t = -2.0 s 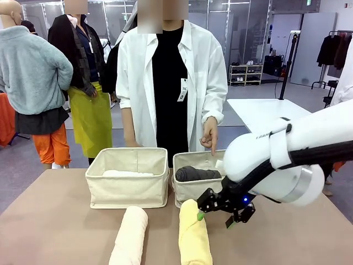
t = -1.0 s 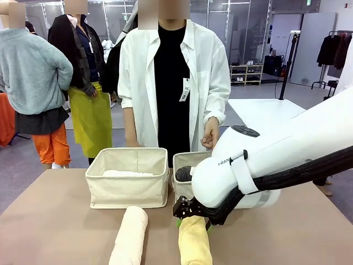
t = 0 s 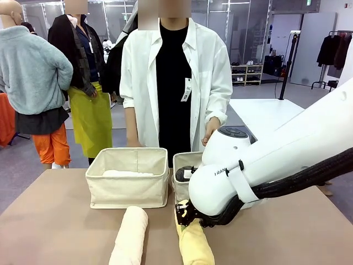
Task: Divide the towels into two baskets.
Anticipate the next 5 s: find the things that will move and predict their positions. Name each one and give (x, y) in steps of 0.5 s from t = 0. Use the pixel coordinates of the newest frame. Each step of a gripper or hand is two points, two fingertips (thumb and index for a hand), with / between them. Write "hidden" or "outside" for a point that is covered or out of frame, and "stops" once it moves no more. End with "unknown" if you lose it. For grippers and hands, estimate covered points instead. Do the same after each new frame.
yellow rolled towel: (194, 234) (218, 226) (232, 216) (245, 206) (242, 192) (230, 155) (217, 150) (211, 155) (208, 164) (205, 167) (204, 168)
hand on the right: (204, 141)/(213, 156) (204, 141)/(213, 156) (204, 141)/(213, 156) (204, 141)/(213, 156) (205, 142)/(213, 157) (204, 141)/(212, 156) (202, 142)/(209, 156) (198, 144)/(204, 156) (199, 151)/(204, 161) (201, 155)/(205, 165) (203, 157)/(207, 167)
robot's right gripper: (194, 235)/(185, 234) (216, 221)/(205, 223) (236, 203)/(234, 211) (235, 204)/(234, 214) (232, 189)/(231, 198) (221, 152)/(221, 158) (209, 149)/(208, 154) (206, 150)/(205, 160) (206, 148)/(205, 160) stops

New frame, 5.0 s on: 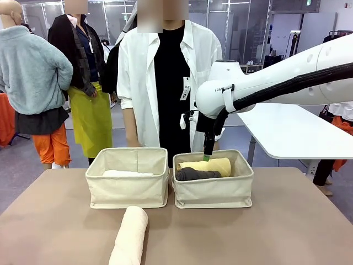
hand on the left: (143, 156)/(138, 167) (145, 156)/(140, 167) (145, 156)/(140, 167) (145, 156)/(140, 167) (145, 156)/(140, 167) (146, 154)/(141, 164) (149, 144)/(145, 152) (152, 134)/(149, 141) (147, 136)/(142, 147) (143, 140)/(136, 154) (142, 138)/(136, 152)
hand on the right: (203, 157)/(207, 167) (204, 157)/(207, 167) (204, 157)/(208, 167) (204, 157)/(208, 167) (205, 157)/(208, 167) (205, 157)/(209, 167) (208, 157)/(212, 167) (211, 157)/(215, 167) (218, 157)/(222, 167) (221, 157)/(225, 167) (214, 157)/(218, 167)
robot's right gripper: (207, 147)/(205, 159) (207, 147)/(205, 159) (220, 147)/(218, 156) (272, 163)/(266, 164) (321, 172)/(319, 161) outside stops

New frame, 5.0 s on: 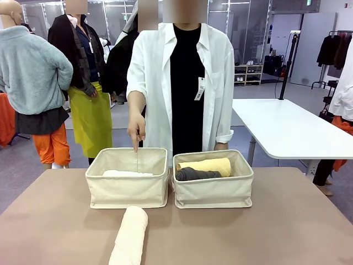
pale pink rolled towel: (130, 239) (130, 239) (130, 239) (130, 239) (130, 239) (130, 239) (131, 239) (134, 239) (138, 240) (131, 235) (104, 219)
hand on the left: (142, 138)/(136, 152) (137, 138)/(131, 153) (136, 139)/(131, 154) (137, 141)/(131, 156) (138, 141)/(132, 157) (138, 142)/(131, 158) (137, 142)/(130, 158) stops
hand on the right: (214, 157)/(218, 167) (205, 158)/(209, 168) stops
robot's left gripper: outside (28, 185)/(28, 196) (76, 199)/(67, 206) (107, 204)/(91, 209) (129, 216)/(108, 221) (129, 216)/(108, 221) (139, 230)/(115, 237) (143, 236)/(126, 242) (147, 237)/(135, 242) (143, 234)/(135, 237) (113, 212)/(107, 209)

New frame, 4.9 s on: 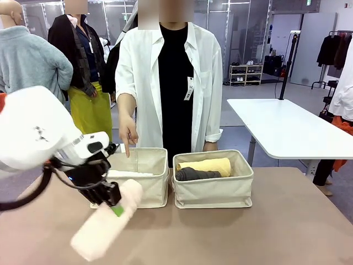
pale pink rolled towel: (107, 220) (93, 216) (97, 185) (113, 157) (122, 154) (125, 166) (129, 175) stops
hand on the left: (135, 141)/(128, 157) (136, 142)/(129, 158) (138, 141)/(131, 158) (139, 142)/(133, 158) (140, 142)/(134, 158) (141, 145)/(135, 160) (141, 154)/(136, 165) stops
robot's left gripper: (122, 213)/(114, 212) (106, 213)/(100, 209) (105, 189)/(102, 182) (125, 155)/(124, 148) (127, 154)/(127, 148) (128, 164)/(130, 153) (128, 163)/(130, 150) (130, 163)/(130, 149) (130, 164)/(131, 149) (131, 163)/(131, 149) (110, 149)/(110, 141)

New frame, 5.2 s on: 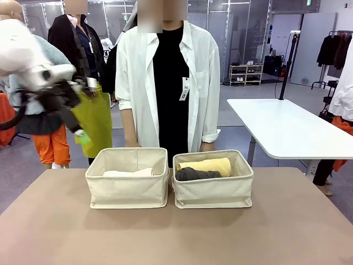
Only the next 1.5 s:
robot's left gripper: (89, 144)/(90, 142) (13, 147)/(24, 158) outside outside

